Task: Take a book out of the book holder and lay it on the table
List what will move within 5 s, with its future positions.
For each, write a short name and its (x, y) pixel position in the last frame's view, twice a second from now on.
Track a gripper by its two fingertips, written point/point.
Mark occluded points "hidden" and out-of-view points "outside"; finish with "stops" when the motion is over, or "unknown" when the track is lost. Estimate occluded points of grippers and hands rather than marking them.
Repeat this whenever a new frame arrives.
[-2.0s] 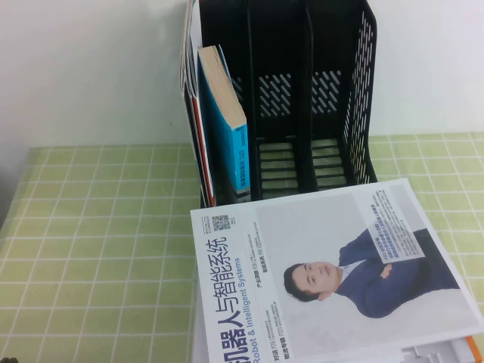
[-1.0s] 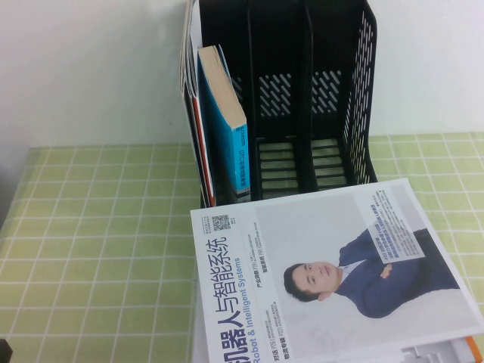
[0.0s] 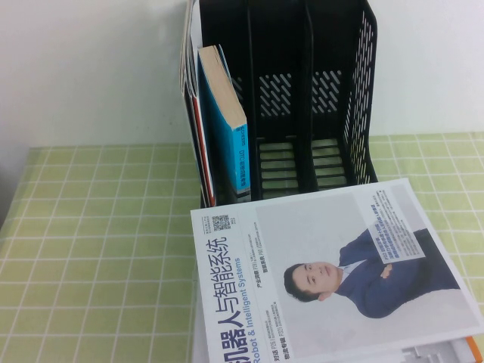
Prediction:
blue and grey book: (225, 123) (225, 123) (225, 123) (225, 123) (225, 123) (225, 123) (225, 123) (222, 123) (215, 123) (220, 122) (227, 121)
robot's left gripper: outside outside outside (17, 217)/(17, 217) (141, 134)/(141, 134) (184, 55)/(184, 55) (193, 68)/(193, 68) (193, 69)/(193, 69) (192, 68)/(192, 68) (191, 64)/(191, 64) (191, 63)/(192, 63)
robot's right gripper: outside outside outside outside (396, 211)/(399, 208) (288, 159)/(307, 144) (247, 145)/(265, 127) (232, 135)/(256, 118) (211, 149)/(234, 135) (205, 157)/(231, 142) (226, 143)/(254, 130)

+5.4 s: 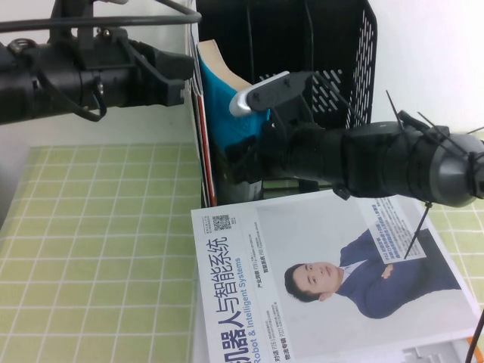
blue and grey book: (234, 121) (254, 54) (266, 50) (330, 208) (337, 198) (327, 262) (322, 258) (314, 275) (310, 287) stops
thin white booklets with red spine: (200, 104) (210, 105) (232, 107) (246, 108) stops
robot's left gripper: (197, 66)/(197, 66) (193, 40)/(193, 40) (122, 2)/(122, 2) outside (22, 160)/(22, 160) (27, 161)/(27, 161) (43, 176)/(44, 176) outside outside (16, 345)/(16, 345) outside
robot's right gripper: (227, 152)/(238, 147) (254, 27)/(269, 18) outside (373, 223)/(374, 198) (380, 187)/(380, 163) (316, 299)/(315, 278) (308, 305)/(320, 251) (288, 311)/(298, 251) (431, 254)/(431, 253) (453, 316)/(454, 315) (451, 315)/(451, 314)

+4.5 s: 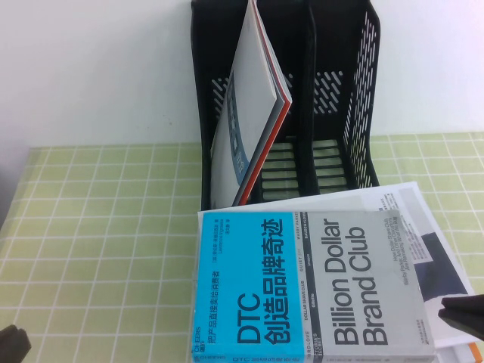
robot's left gripper: (16, 345)/(16, 345) outside (26, 346)/(26, 346) outside outside stops
robot's right gripper: (453, 316)/(454, 315) (451, 315)/(451, 314) (451, 315)/(452, 315) (452, 315)/(452, 315) (451, 318)/(451, 318) (451, 319)/(451, 318) outside outside outside outside outside

